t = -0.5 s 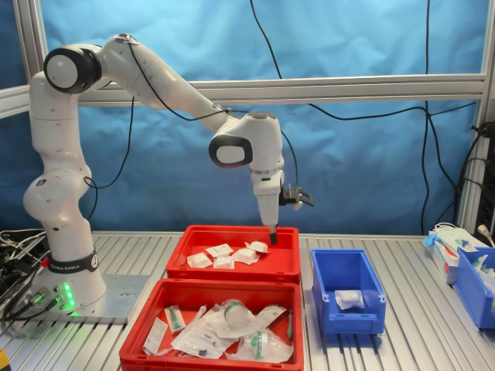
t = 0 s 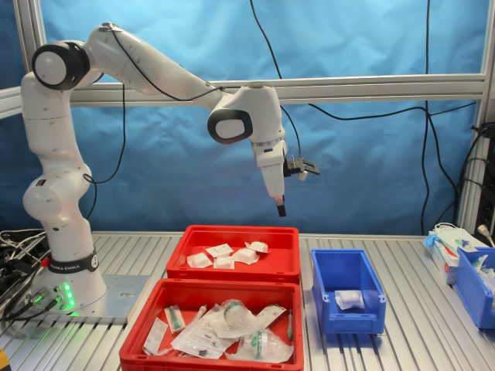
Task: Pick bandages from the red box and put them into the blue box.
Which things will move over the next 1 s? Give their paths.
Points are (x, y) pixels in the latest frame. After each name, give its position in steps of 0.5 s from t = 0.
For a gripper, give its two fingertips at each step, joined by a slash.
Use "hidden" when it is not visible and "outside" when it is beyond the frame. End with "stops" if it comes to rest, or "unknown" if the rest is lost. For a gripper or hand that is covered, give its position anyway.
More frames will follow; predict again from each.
gripper: (282, 210)/(282, 197) (270, 212)/(270, 198) (269, 212)/(269, 199)

